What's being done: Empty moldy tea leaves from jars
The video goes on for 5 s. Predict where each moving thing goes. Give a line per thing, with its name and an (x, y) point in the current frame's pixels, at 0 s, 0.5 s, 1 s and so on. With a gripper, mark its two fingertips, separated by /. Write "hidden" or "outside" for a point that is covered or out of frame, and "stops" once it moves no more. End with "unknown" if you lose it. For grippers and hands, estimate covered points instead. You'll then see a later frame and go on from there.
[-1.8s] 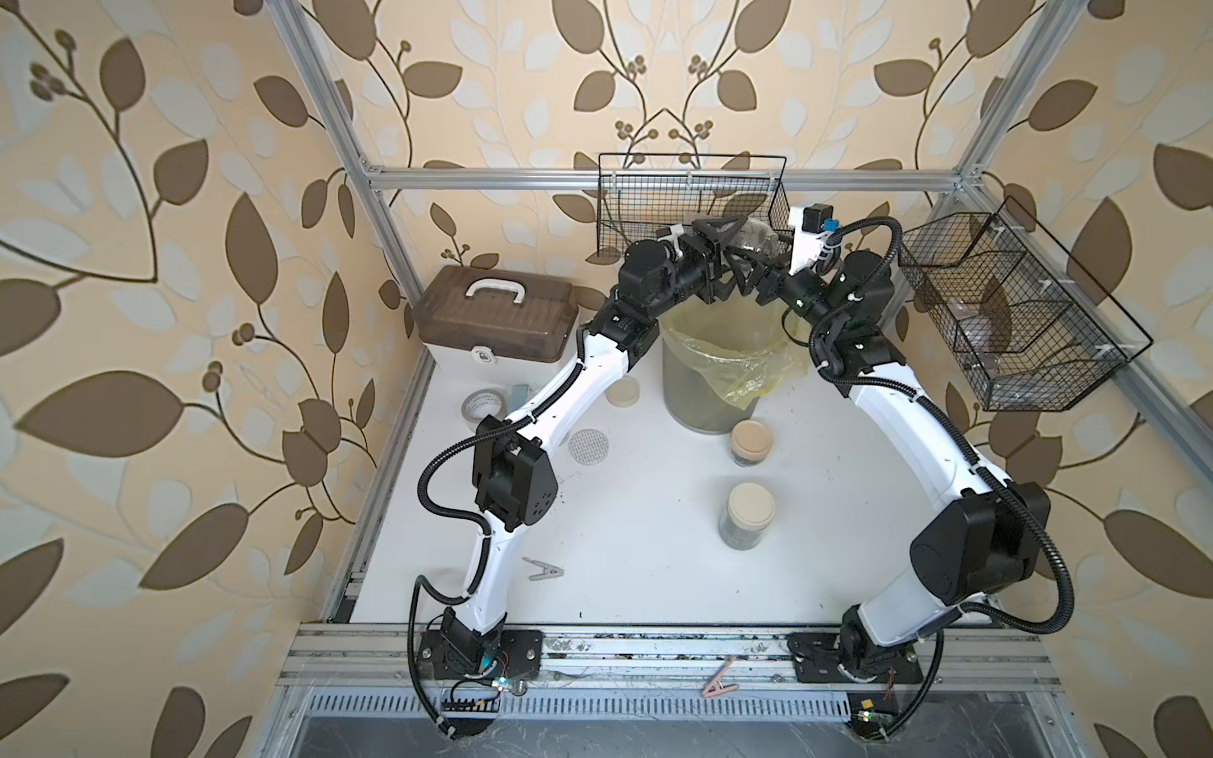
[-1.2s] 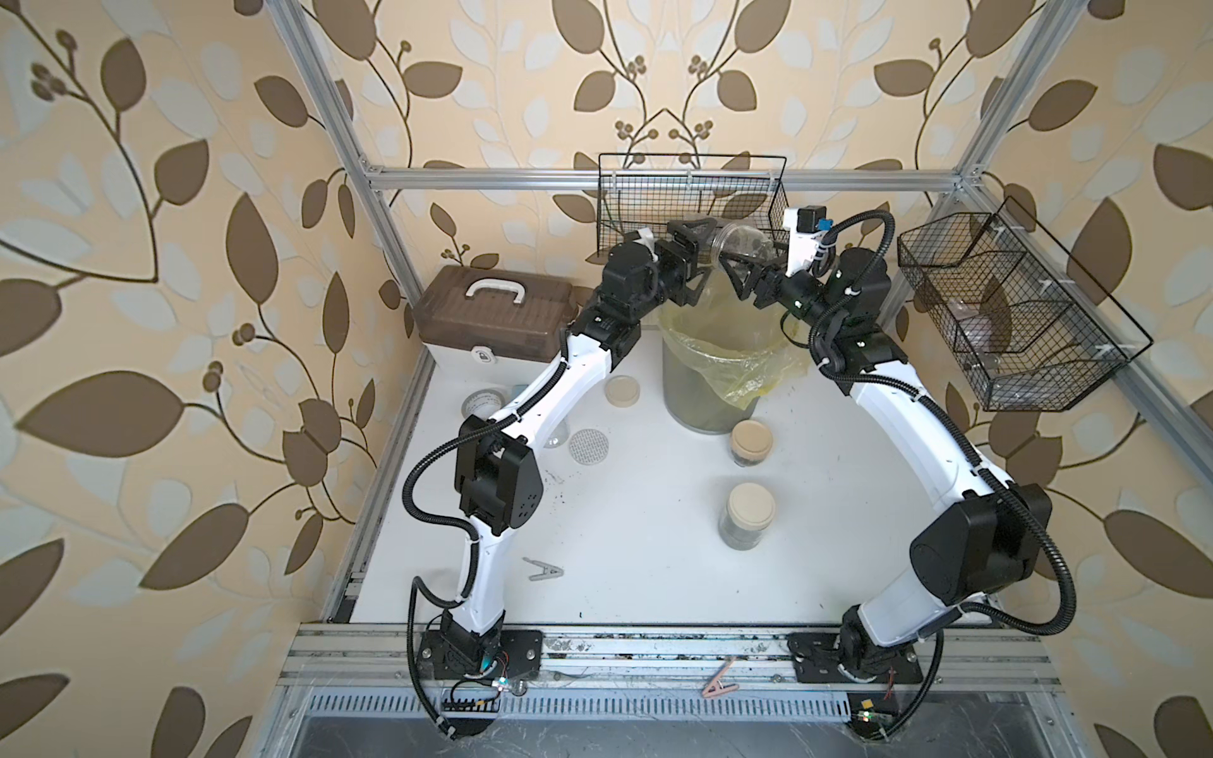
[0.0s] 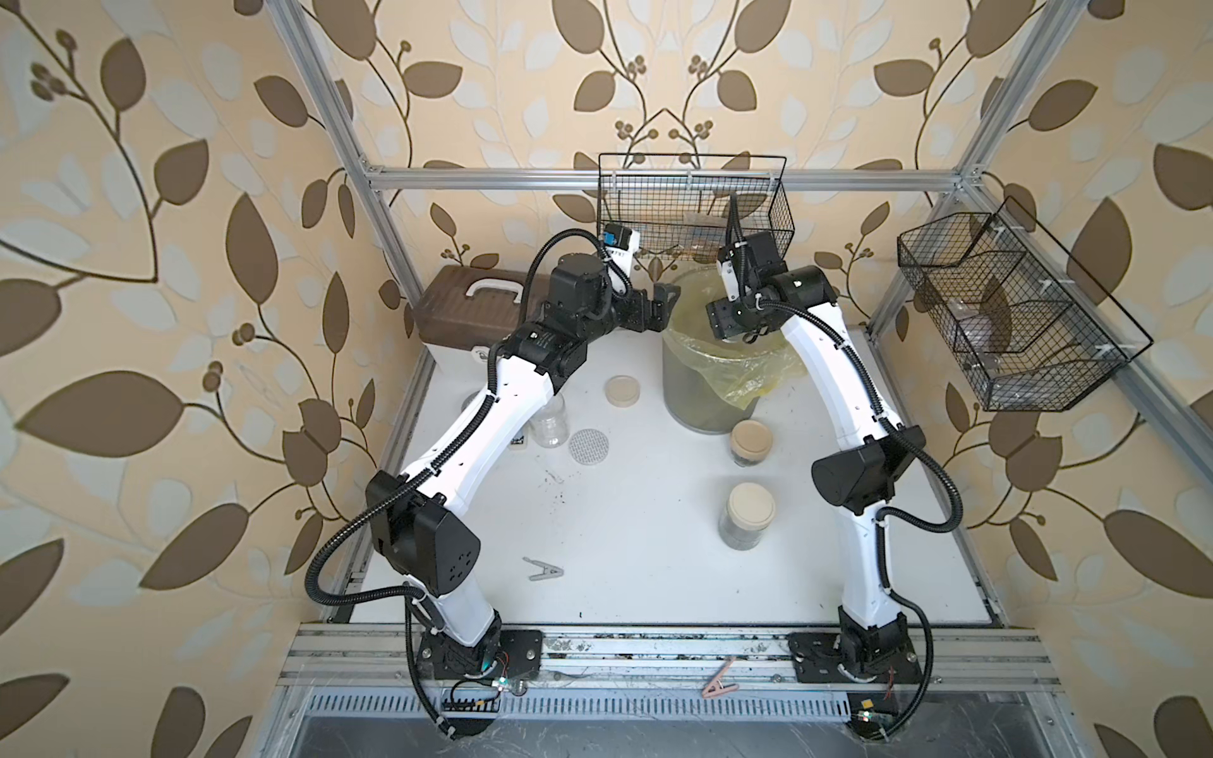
small glass jar: (730, 320) (747, 313) (747, 269) (744, 205) (726, 190) (705, 210) (701, 220) (674, 231) (638, 288) (601, 398) (624, 423)
robot's left gripper: (633, 281)/(680, 292) (645, 285)/(689, 303) (661, 263)/(702, 274) (682, 228)/(689, 185) (700, 208)/(694, 163) (696, 214)/(693, 177) (694, 218)/(693, 185) (675, 228)/(682, 200) (588, 251)/(623, 238) (587, 373)/(626, 380) (613, 403)/(648, 413)
robot's right gripper: (716, 323)/(753, 312) (731, 311)/(768, 310) (732, 271)/(769, 275) (724, 206)/(757, 197) (707, 201)/(733, 181) (686, 220)/(708, 201) (681, 228)/(704, 207) (677, 247)/(706, 221) (725, 220)/(761, 193) (725, 232)/(763, 207) (733, 243)/(773, 217)

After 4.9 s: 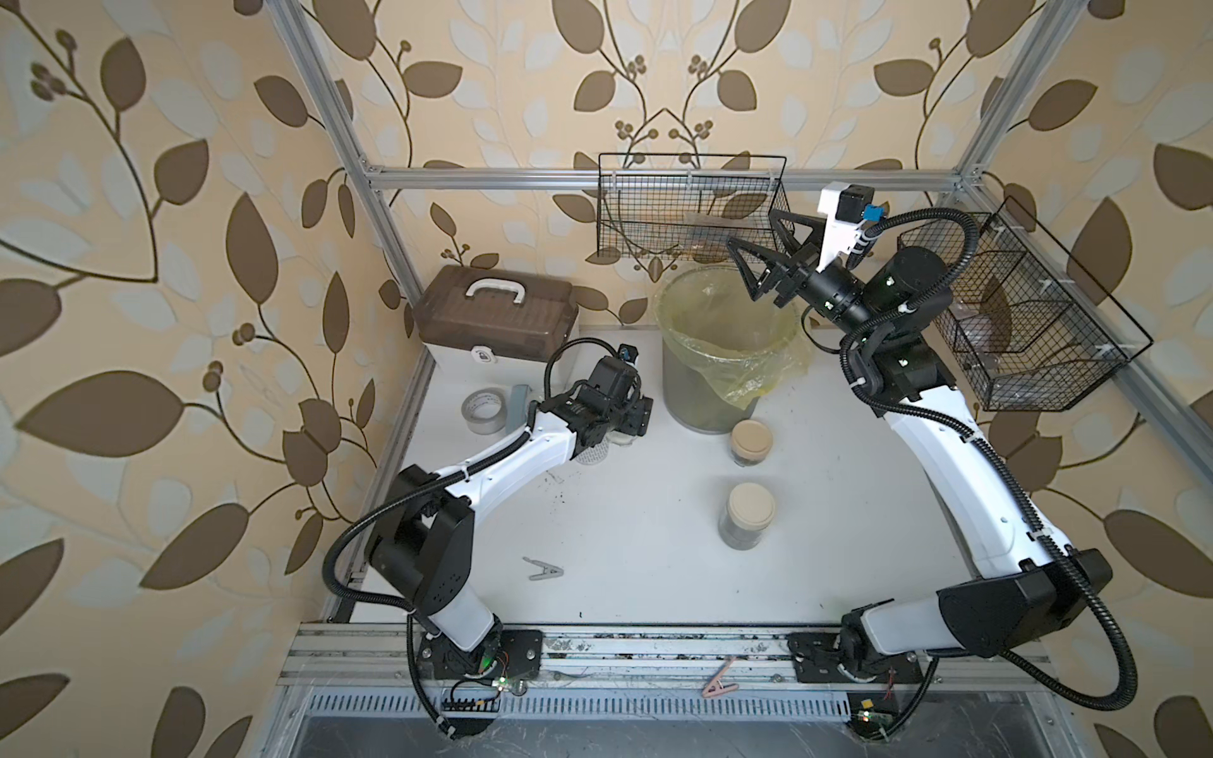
large glass jar: (745, 517) (745, 517) (745, 517) (745, 517) (745, 517) (745, 517) (745, 517) (745, 517) (745, 517) (742, 513) (739, 493)
robot's left gripper: (610, 399)/(646, 409) (617, 402)/(649, 412) (622, 398)/(653, 407) (614, 405)/(654, 418) (611, 371)/(658, 375) (691, 401)/(743, 419) (744, 480)/(788, 520) (738, 484)/(780, 522) (739, 489)/(777, 521) (738, 492)/(774, 520) (717, 463)/(757, 483)
robot's right gripper: (732, 241)/(771, 215) (733, 253)/(773, 227) (731, 259)/(771, 235) (731, 258)/(771, 233) (757, 287)/(800, 275) (821, 437)/(874, 448) (840, 525)/(896, 547) (840, 523)/(896, 544) (839, 519)/(895, 538) (836, 513)/(891, 529) (815, 484)/(862, 473)

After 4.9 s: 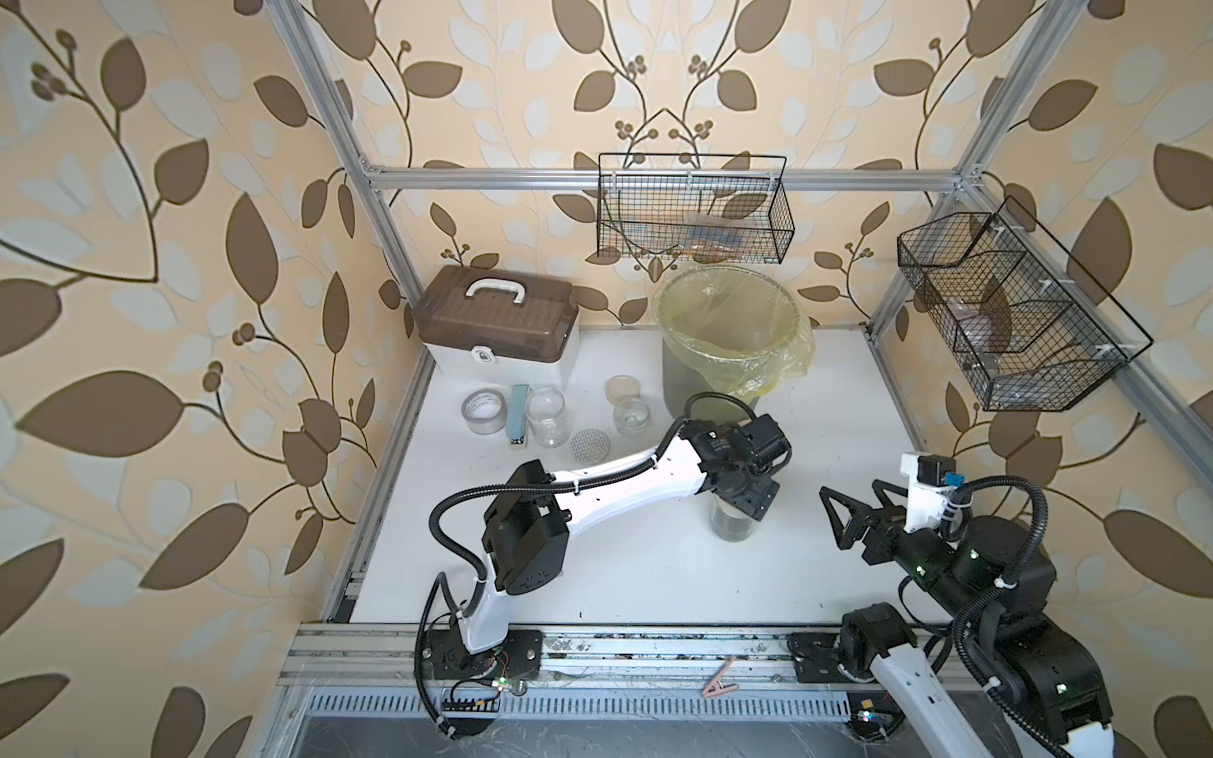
large glass jar: (737, 508) (744, 436) (753, 397) (761, 398) (757, 395) (763, 386) (771, 375) (768, 382) (764, 388) (768, 380) (767, 372)
beige jar lid: hidden hidden (741, 379) (746, 378) (742, 373) (748, 363) (756, 352) (754, 360) (752, 368) (755, 358) (751, 348)
robot's left gripper: (723, 478)/(761, 501) (714, 391)/(759, 401) (719, 366)/(765, 371) (726, 363)/(772, 367) (724, 363)/(770, 360) (717, 352)/(770, 330) (711, 292)/(769, 311) (732, 339)/(773, 386) (745, 357)/(775, 392) (738, 348)/(777, 368) (719, 346)/(764, 331)
robot's right gripper: (821, 490)/(870, 484) (787, 460)/(835, 421) (755, 438)/(794, 387) (740, 422)/(772, 375) (740, 417)/(769, 377) (736, 400)/(772, 363) (747, 401)/(783, 363) (746, 416)/(777, 371) (743, 421)/(772, 375) (743, 407)/(779, 366) (743, 386)/(782, 350)

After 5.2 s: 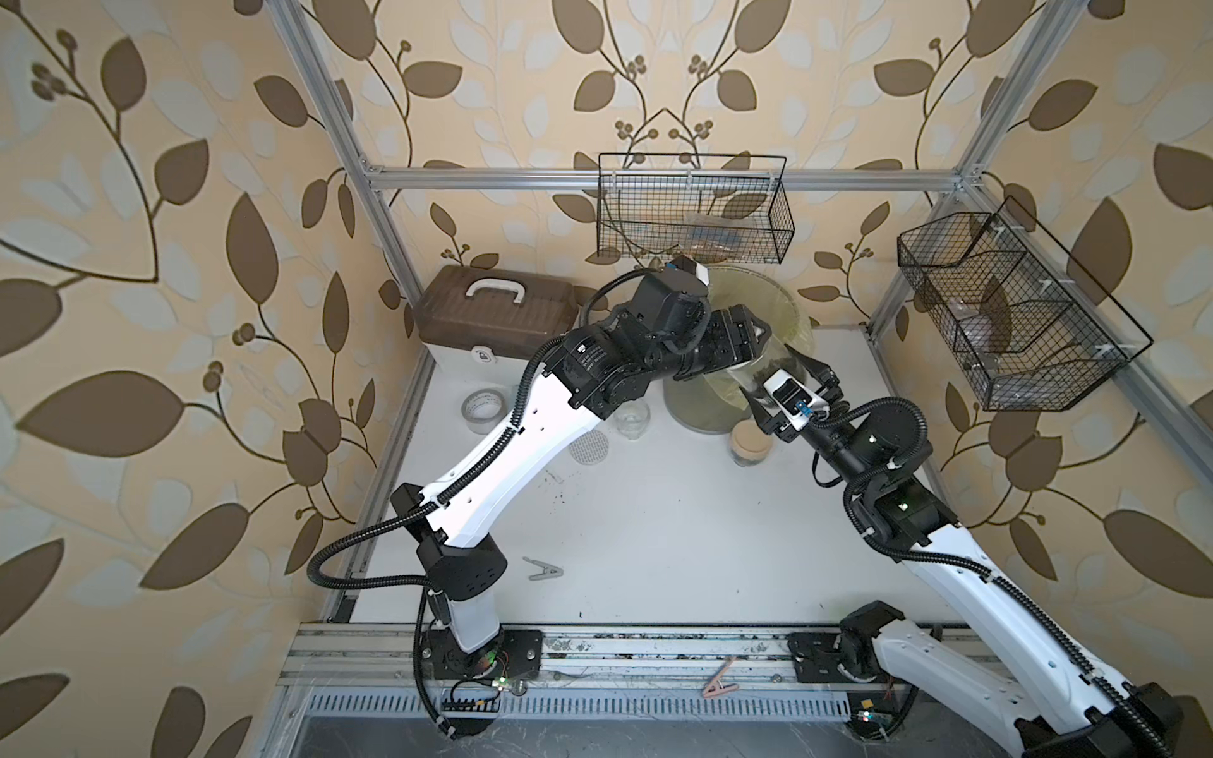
beige jar lid: (747, 345) (756, 337) (770, 345) (756, 364) (756, 366) (754, 366) (749, 354) (699, 341) hidden hidden hidden
robot's left gripper: (719, 346)/(764, 329) (715, 311)/(773, 303) (724, 322)/(769, 365) (740, 340)/(780, 387) (745, 346)/(779, 382) (745, 352)/(779, 383) (723, 348)/(768, 351) (683, 340)/(718, 308) (618, 372)/(658, 349) (608, 451)/(648, 443) (614, 470)/(651, 468)
robot's right gripper: (744, 386)/(783, 350) (753, 383)/(794, 348) (760, 395)/(800, 355) (750, 414)/(782, 369) (749, 416)/(780, 370) (748, 417)/(780, 372) (742, 401)/(777, 361) (746, 387)/(783, 352) (761, 389)/(805, 357) (766, 404)/(810, 370) (764, 410)/(806, 375)

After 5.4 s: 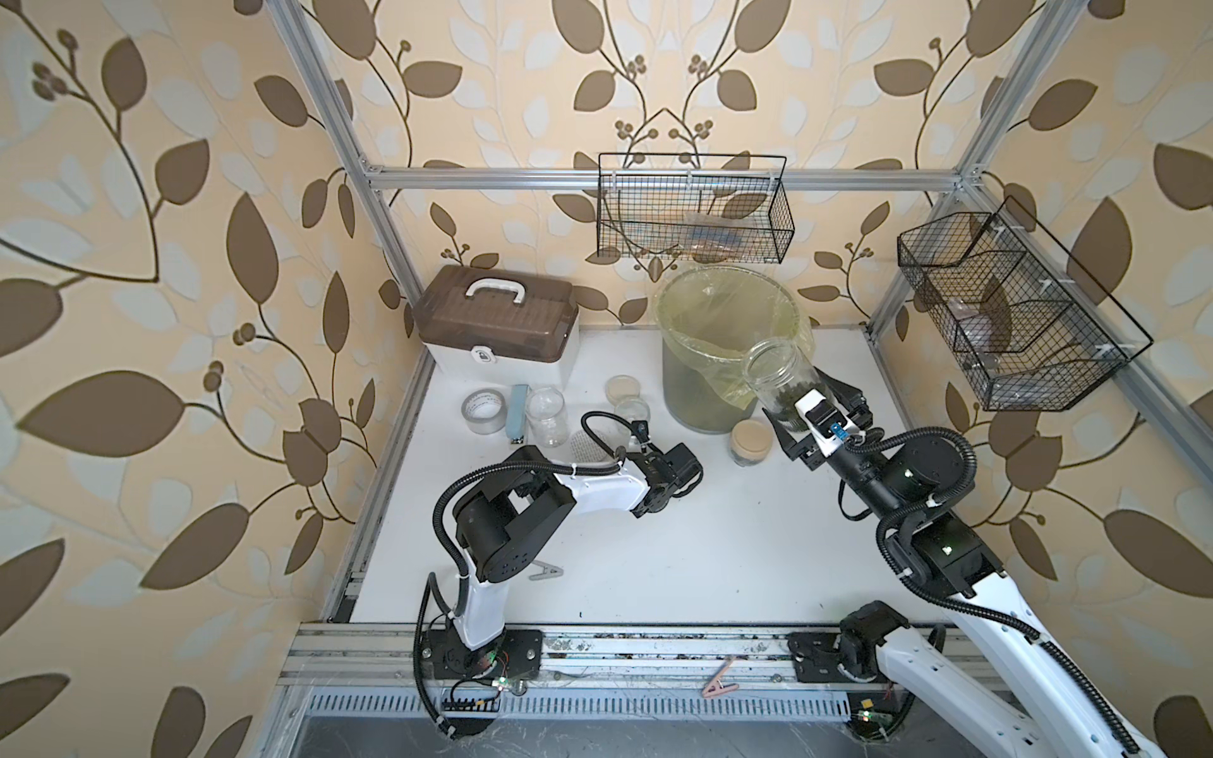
large glass jar: (781, 383) (781, 383) (781, 379) (783, 370) (783, 368) (783, 368) (788, 368) (792, 365) (791, 362) stops
robot's left gripper: (615, 477)/(651, 476) (614, 477)/(658, 476) (634, 424)/(684, 418) (709, 312)/(762, 311) (754, 323)/(805, 343) (764, 331)/(810, 344) (769, 327)/(811, 329) (758, 325)/(796, 312) (758, 326)/(795, 310) stops
robot's right gripper: (766, 408)/(808, 373) (765, 409)/(808, 374) (765, 408)/(808, 373) (760, 397)/(803, 362) (756, 394)/(798, 358) (755, 396)/(796, 360) (754, 389)/(804, 349) (762, 371)/(815, 324) (769, 364)/(820, 322) (753, 372)/(795, 330) (754, 368)/(791, 329)

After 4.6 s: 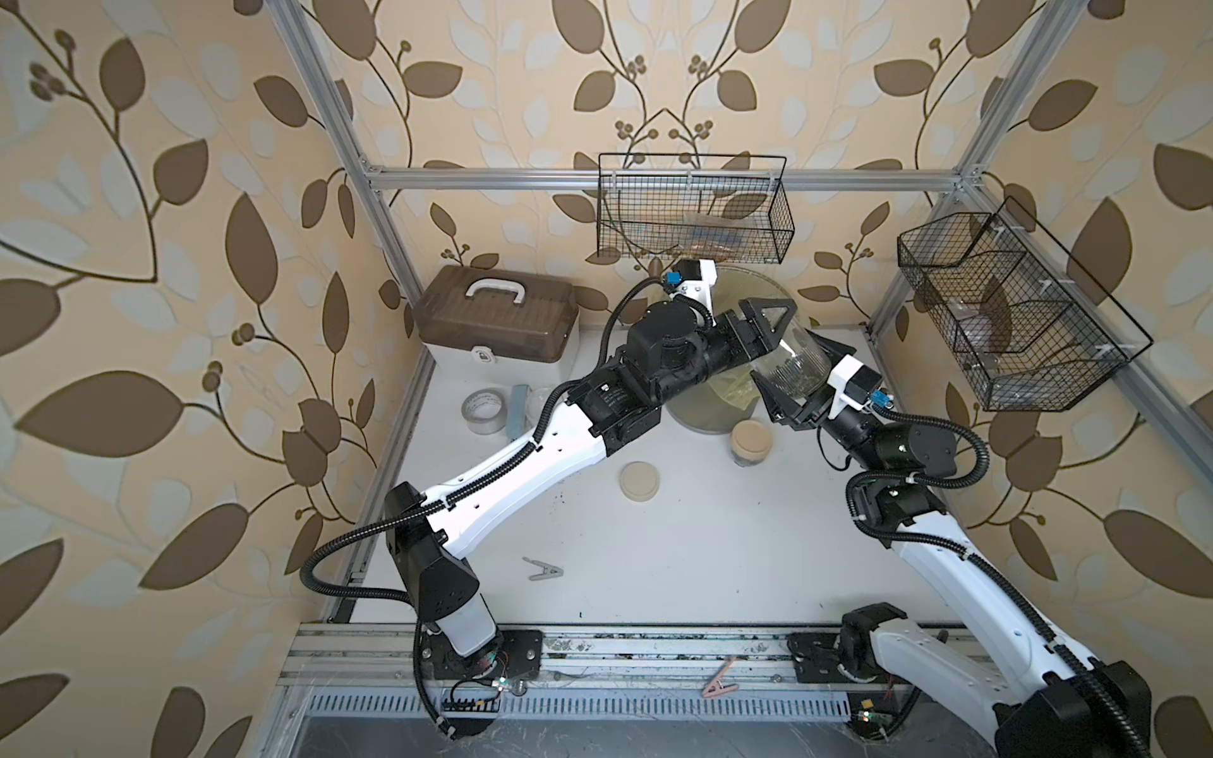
large glass jar: (790, 358) (786, 350) (777, 327) (776, 313) (760, 310) (750, 304) (744, 309) (738, 304) (733, 308) (733, 312) (739, 298)
robot's left gripper: (757, 323)/(793, 306) (752, 319)/(789, 299) (705, 273)/(749, 255) (675, 279)/(735, 288) (645, 283)/(709, 305) (633, 269)/(692, 291) (656, 278)/(709, 301) (665, 293)/(712, 317) (665, 310)/(711, 333) stops
robot's right gripper: (753, 371)/(794, 330) (753, 365)/(790, 326) (755, 355)/(794, 320) (757, 325)/(797, 295) (742, 328)/(778, 306) (734, 320)/(769, 306) (728, 314)/(763, 308) (721, 304)/(758, 305) (715, 312)/(750, 322) (713, 313)/(747, 325) (722, 300)/(756, 314)

